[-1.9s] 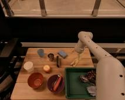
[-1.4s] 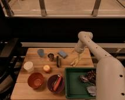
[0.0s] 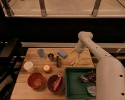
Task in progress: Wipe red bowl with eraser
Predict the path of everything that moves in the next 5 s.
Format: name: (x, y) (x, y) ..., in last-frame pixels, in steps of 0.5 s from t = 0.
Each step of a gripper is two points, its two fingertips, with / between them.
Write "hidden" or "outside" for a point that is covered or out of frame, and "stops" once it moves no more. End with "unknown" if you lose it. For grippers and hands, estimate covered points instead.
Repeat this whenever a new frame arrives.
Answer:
black eraser: (58, 61) (58, 61) (58, 61) (58, 61) (58, 61) (58, 61) (58, 61) (58, 61) (59, 60) (60, 57) (59, 59)
robot's right gripper: (79, 61)/(72, 54) (80, 60)/(72, 54) (79, 57)/(70, 51) (71, 57)/(61, 53) (64, 59)/(54, 57) (64, 60)/(54, 58) (64, 60)/(55, 58) (63, 60)/(56, 58) (61, 58)/(60, 58) (63, 54)/(62, 53) (60, 57)/(59, 57)

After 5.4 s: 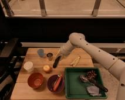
black eraser: (57, 62) (48, 64) (40, 66) (34, 72) (33, 73) (31, 76) (33, 78) (36, 79) (36, 76) (32, 77) (36, 77)
robot's right gripper: (59, 58)/(58, 58) (52, 59)/(51, 59) (42, 61)/(41, 61) (36, 67)/(35, 66) (36, 67)/(35, 67) (33, 71)/(32, 71) (34, 73)/(33, 73) (38, 74)/(38, 74) (38, 70)/(37, 70) (33, 71)/(32, 71) (36, 75)/(35, 74)

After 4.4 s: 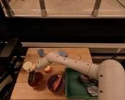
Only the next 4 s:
black eraser: (31, 76) (35, 77) (39, 78) (34, 78) (33, 78) (37, 77) (37, 74) (35, 77) (35, 81)
robot's right gripper: (33, 71)/(32, 70) (34, 74)/(34, 74) (41, 72)/(40, 72) (37, 69)/(36, 69) (34, 73)/(33, 72) (40, 73)/(40, 73) (39, 68)/(39, 68) (35, 71)/(34, 71) (40, 75)/(40, 75)

